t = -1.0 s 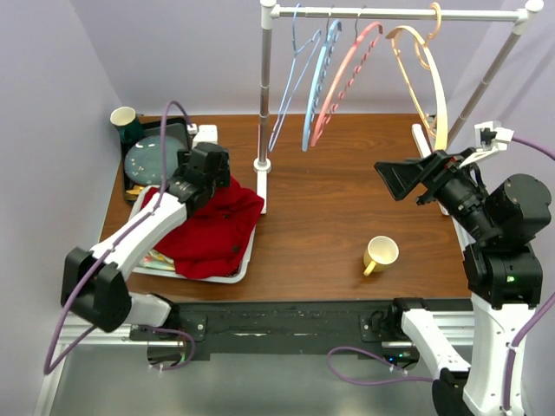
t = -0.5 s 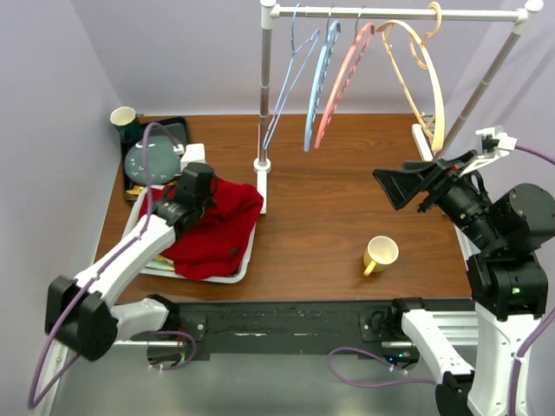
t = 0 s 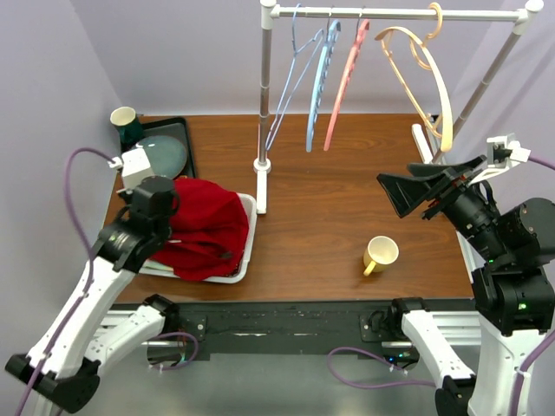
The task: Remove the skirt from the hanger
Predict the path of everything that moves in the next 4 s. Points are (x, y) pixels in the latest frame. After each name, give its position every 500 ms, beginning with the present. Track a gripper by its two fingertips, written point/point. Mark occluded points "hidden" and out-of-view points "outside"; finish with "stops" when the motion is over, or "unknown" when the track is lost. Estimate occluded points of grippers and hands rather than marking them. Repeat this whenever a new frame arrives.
robot's left gripper: (146, 195)/(147, 195) (159, 200)/(160, 200) (191, 222)/(205, 218) (160, 191)/(187, 176) (174, 226)/(182, 222) (180, 208)/(200, 194) (183, 183)/(216, 187) (190, 173)/(221, 188) (184, 175)/(215, 191)
robot's right gripper: (381, 172)/(408, 163) (381, 172)/(409, 163) (381, 173)/(409, 164) (381, 176)/(409, 167) (379, 176)/(407, 168) (381, 172)/(408, 166) (365, 162)/(390, 160) (364, 214)/(391, 209) (369, 218)/(395, 214)

